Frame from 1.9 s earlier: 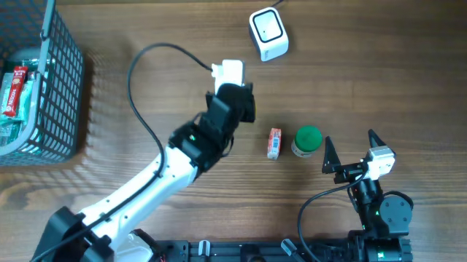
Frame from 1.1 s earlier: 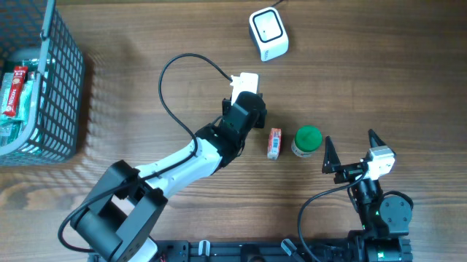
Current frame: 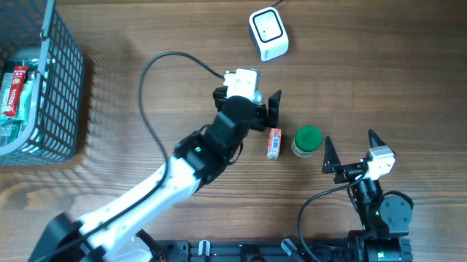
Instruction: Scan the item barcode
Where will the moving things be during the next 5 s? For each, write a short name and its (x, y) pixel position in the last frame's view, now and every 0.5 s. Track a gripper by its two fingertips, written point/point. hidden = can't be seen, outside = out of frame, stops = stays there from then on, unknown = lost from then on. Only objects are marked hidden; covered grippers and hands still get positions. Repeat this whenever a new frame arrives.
robot's left gripper: (239, 85)/(277, 92) (175, 86)/(217, 86) (78, 56)/(132, 44) outside outside outside outside/(22, 79) outside/(33, 89) (1, 94)/(38, 91) (9, 100)/(44, 99) (17, 103)/(43, 102)

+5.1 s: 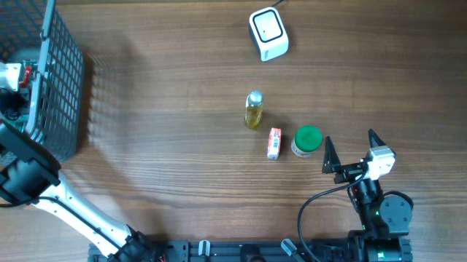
large green and white pouch: (18, 106) (16, 103) (2, 73) (22, 56) (59, 49) (135, 88) (181, 126) (183, 135) (189, 135) stops
red stick sachet: (19, 90) (18, 84) hidden hidden hidden (112, 59) (168, 99) (171, 109) (194, 111) (204, 113) (204, 113)
small light teal packet: (25, 101) (23, 99) hidden hidden hidden (128, 59) (181, 103) (180, 114) hidden hidden (175, 129)
robot's left gripper: (19, 103)/(41, 102) (27, 100)/(28, 100) outside outside (46, 19)/(48, 18) (158, 79)/(160, 79) (176, 124)/(177, 124) (180, 126)/(181, 126) (177, 124)/(210, 123) (175, 125)/(209, 124) (143, 97)/(181, 90)

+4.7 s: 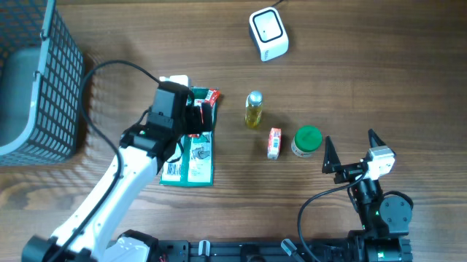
robot's left gripper: (173, 111)/(208, 110) (104, 86)/(141, 71) (84, 92)/(120, 74) stops
robot's right gripper: (328, 138)/(368, 131) (328, 138)/(368, 131) (328, 138)/(368, 131) (328, 138)/(368, 131) (328, 138)/(368, 131) (328, 138)/(368, 131) (329, 137)/(365, 132) (322, 140)/(351, 137) (335, 132)/(372, 132) (332, 116)/(349, 123) (315, 129)/(343, 153)

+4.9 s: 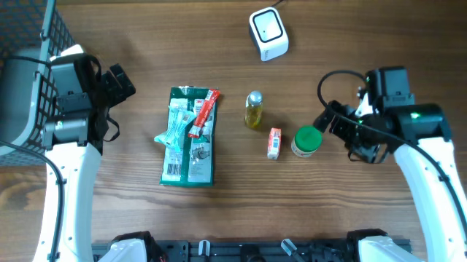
jar with green lid: (306, 141) (306, 141) (306, 141) (306, 141) (306, 141) (306, 142) (307, 144) (308, 132) stops
robot's right gripper: (315, 125)/(346, 148) (312, 133)/(339, 158) (309, 132)/(337, 156) (296, 130)/(325, 151) (289, 130)/(319, 149) (297, 133)/(318, 146) (299, 139)/(320, 145) (299, 134)/(320, 127) (295, 138)/(327, 122) (293, 128)/(328, 128) (295, 127)/(326, 132)

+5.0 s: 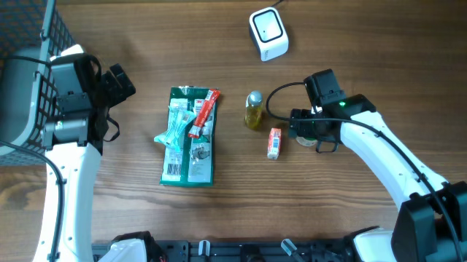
robot's right gripper: (295, 127)/(326, 132) (300, 128)/(321, 129) (291, 122)/(326, 123) (289, 130)/(322, 130) (289, 127)/(323, 126) (288, 129)/(319, 127) (292, 132)/(320, 130) (292, 132)/(319, 131) (292, 133)/(318, 132) (291, 131)/(317, 129) (304, 135)/(326, 137)

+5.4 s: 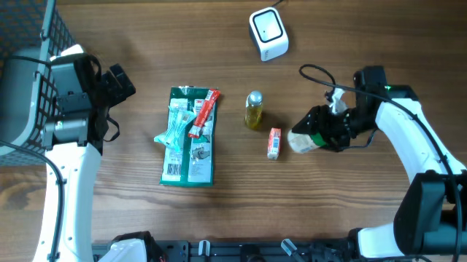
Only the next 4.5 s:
jar with green lid: (306, 139) (298, 137) (297, 137) (317, 135) (338, 101) (331, 33) (301, 4) (287, 5) (274, 7) (268, 6)
robot's right gripper: (294, 131)/(308, 143) (286, 124)/(293, 144) (285, 124)/(292, 145) (309, 134)/(326, 148) (335, 87)/(359, 96) (335, 4)/(362, 5) outside outside (259, 3)/(276, 1) (257, 5)/(273, 3)

